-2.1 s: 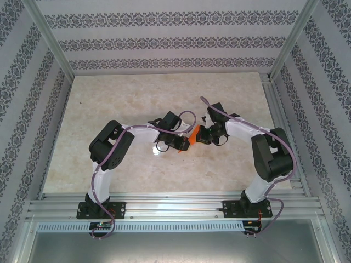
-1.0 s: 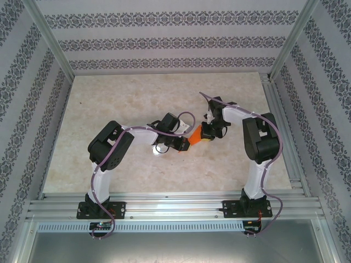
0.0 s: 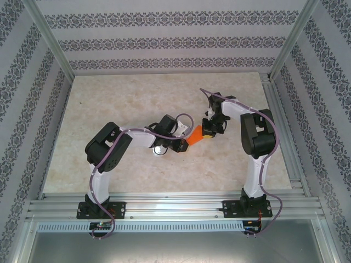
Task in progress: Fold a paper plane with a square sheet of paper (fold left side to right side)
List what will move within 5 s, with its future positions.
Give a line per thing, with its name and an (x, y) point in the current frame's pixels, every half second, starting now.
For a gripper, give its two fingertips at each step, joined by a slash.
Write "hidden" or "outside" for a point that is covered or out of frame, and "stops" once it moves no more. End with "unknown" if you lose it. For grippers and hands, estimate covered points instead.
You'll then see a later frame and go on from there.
orange paper plane: (190, 140) (190, 140) (190, 140) (190, 140) (190, 140) (190, 140) (190, 140) (182, 135) (174, 135) (168, 137) (166, 137)
robot's left gripper: (187, 148)/(187, 149) (183, 151)/(183, 151) (179, 154)/(179, 154) (176, 156)/(178, 157) (166, 136)/(173, 139) (151, 142)/(160, 145) (145, 146)/(155, 149) (144, 144)/(154, 147) (150, 144)/(159, 146) (156, 145)/(165, 145) (159, 149)/(167, 147)
robot's right gripper: (205, 137)/(205, 137) (205, 137)/(205, 137) (209, 134)/(209, 134) (213, 126)/(216, 126) (207, 129)/(213, 131) (188, 136)/(195, 140) (186, 141)/(191, 144) (188, 136)/(188, 136) (179, 132)/(179, 132) (174, 136)/(174, 136) (173, 136)/(173, 136)

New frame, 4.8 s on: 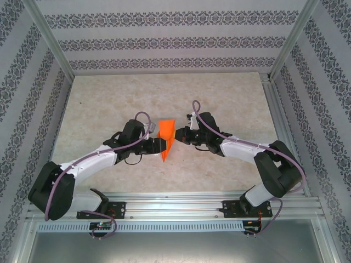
orange paper plane: (166, 137) (166, 137) (166, 137) (162, 138) (159, 140) (159, 140) (159, 130) (153, 115) (151, 109) stops
robot's left gripper: (158, 148)/(167, 146) (161, 148)/(168, 147) (165, 147)/(167, 146) (159, 143)/(159, 143) (157, 147)/(160, 147) (157, 148)/(158, 148) (157, 139)/(157, 139) (150, 121)/(150, 121) (150, 115)/(150, 115) (148, 115)/(152, 115) (143, 105)/(153, 105)
robot's right gripper: (173, 136)/(173, 136) (173, 136)/(173, 136) (172, 137)/(172, 137) (185, 133)/(189, 134) (192, 138)/(196, 140) (193, 137)/(197, 139) (194, 137)/(197, 139) (196, 137)/(199, 138) (198, 138)/(202, 139) (199, 138)/(203, 140) (204, 136)/(210, 139)

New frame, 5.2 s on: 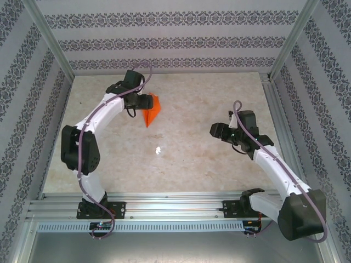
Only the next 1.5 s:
robot's left gripper: (136, 105)/(149, 104) (98, 125)/(115, 121) (89, 130)/(109, 125) (101, 124)/(121, 124)
robot's right gripper: (211, 130)/(219, 133) (237, 124)/(256, 130) (235, 120)/(253, 123) (234, 116)/(253, 119)

